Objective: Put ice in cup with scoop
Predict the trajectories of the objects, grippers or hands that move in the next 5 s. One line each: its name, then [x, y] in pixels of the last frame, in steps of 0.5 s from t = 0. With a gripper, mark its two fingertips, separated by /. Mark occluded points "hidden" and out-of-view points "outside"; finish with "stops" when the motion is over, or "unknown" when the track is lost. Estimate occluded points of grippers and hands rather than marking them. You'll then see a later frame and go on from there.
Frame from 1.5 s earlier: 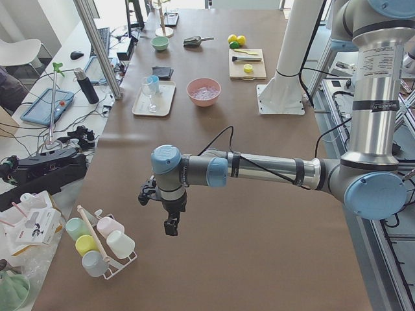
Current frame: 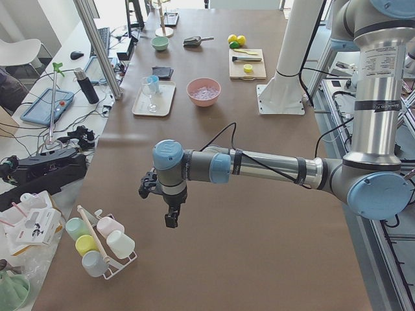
robot's left gripper: [175, 225]/[182, 203] [169, 200]/[178, 180] [168, 167]/[181, 151] [178, 147]/[193, 135] [186, 128]/[202, 122] [204, 113]/[220, 112] [203, 109]/[218, 109] [196, 109]/[211, 110] stops
robot's right gripper: [207, 12]/[208, 7] [205, 24]/[208, 19] [208, 35]/[210, 31] [210, 43]/[211, 38] [211, 44]/[212, 40] [211, 45]/[212, 42] [212, 43]/[212, 41] [213, 40]/[212, 38] [207, 40]/[206, 39] [206, 38]/[204, 36] [206, 37]/[204, 35]

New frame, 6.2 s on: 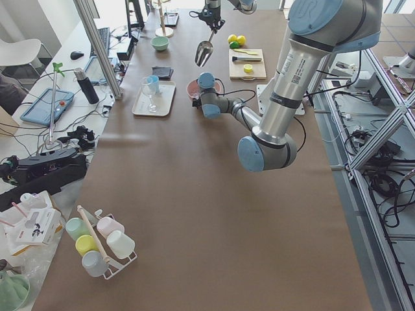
metal scoop: [205, 51] [206, 58] [207, 64] [207, 70] [207, 76] [206, 80] [205, 83] [203, 83] stops
clear ice cube: hidden hidden hidden hidden hidden hidden [191, 90] [189, 91] [187, 93] [183, 99] [180, 105]
robot's right gripper: [217, 36]/[214, 35] [218, 41]/[215, 40] [216, 46]/[213, 45] [216, 52]/[213, 51] [215, 60]/[211, 59] [213, 65]/[210, 65] [213, 67]/[210, 66] [211, 72]/[208, 71] stops

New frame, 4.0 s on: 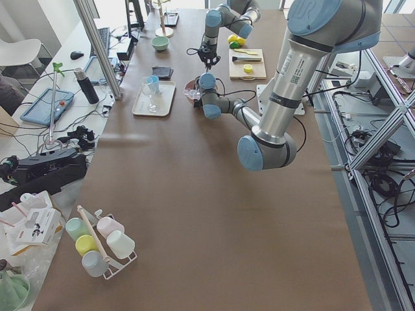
metal scoop: [202, 84] [201, 84] [201, 84] [201, 84] [198, 80] [197, 77] [195, 74] [189, 69] [174, 64] [164, 61] [161, 62]
clear ice cube: [187, 93] [183, 99] [180, 105] [176, 111] stops
clear ice cube: [192, 95] [191, 96] [189, 96] [188, 98] [186, 111] [182, 117] [177, 121] stops
robot's right gripper: [211, 72]/[208, 71] [210, 73]/[207, 72] [211, 74]/[208, 73] [213, 75]/[210, 74] [211, 70]/[209, 70] [211, 67]/[208, 67] [210, 65]/[207, 64] [204, 60]/[201, 60] [191, 56]/[190, 56] [183, 56]/[182, 55] [181, 57]/[179, 56]

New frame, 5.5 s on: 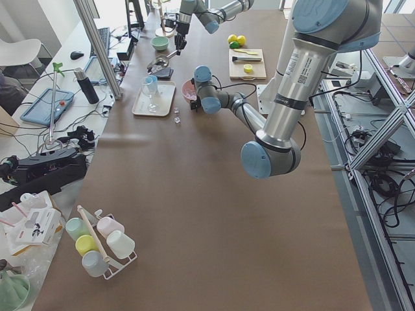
metal scoop: [160, 63] [162, 63] [164, 61] [169, 51] [177, 41] [191, 33] [200, 37] [206, 40] stops
robot's left gripper: [197, 112]/[212, 108] [189, 118]/[204, 113] [173, 134]/[186, 124] [157, 172]/[169, 156] [158, 209]/[169, 190] [158, 211]/[169, 191] [165, 215]/[175, 195] [167, 226]/[176, 204] [167, 242]/[174, 218] [164, 245]/[171, 221] [163, 246]/[171, 222]
robot's right gripper: [179, 58]/[178, 57] [183, 58]/[181, 57] [181, 53]/[179, 51] [180, 46]/[179, 45] [195, 33]/[194, 32] [209, 23]/[209, 22] [209, 19]/[209, 16] [210, 10]/[209, 5] [214, 2]/outside [215, 4]/outside [215, 5]/[216, 0]

